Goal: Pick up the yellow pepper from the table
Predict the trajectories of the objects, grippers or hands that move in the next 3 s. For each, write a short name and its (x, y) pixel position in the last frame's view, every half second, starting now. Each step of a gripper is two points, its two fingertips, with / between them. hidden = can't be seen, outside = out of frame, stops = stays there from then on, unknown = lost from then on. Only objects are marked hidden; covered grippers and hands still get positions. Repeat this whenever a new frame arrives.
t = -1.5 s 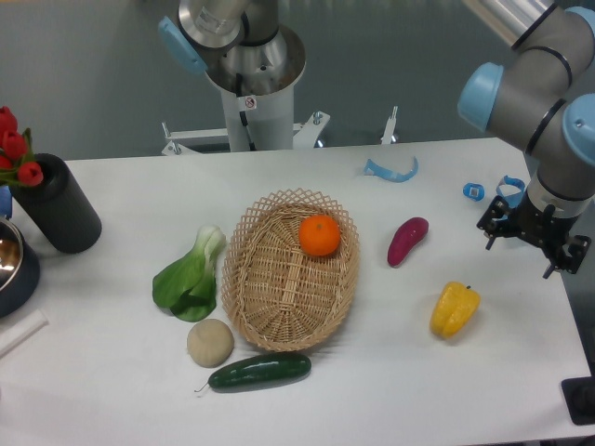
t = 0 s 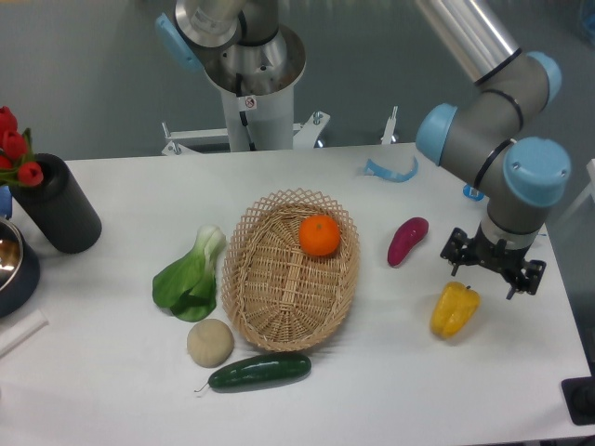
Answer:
yellow pepper: (455, 309) (455, 309) (456, 309) (459, 308) (467, 307) (488, 307) (509, 307)
black robot gripper: (454, 274)/(509, 298) (444, 282)/(497, 307) (440, 288)/(489, 311) (445, 289)/(488, 309) (453, 290)/(491, 306) (473, 289)/(513, 306) (492, 289)/(535, 305)

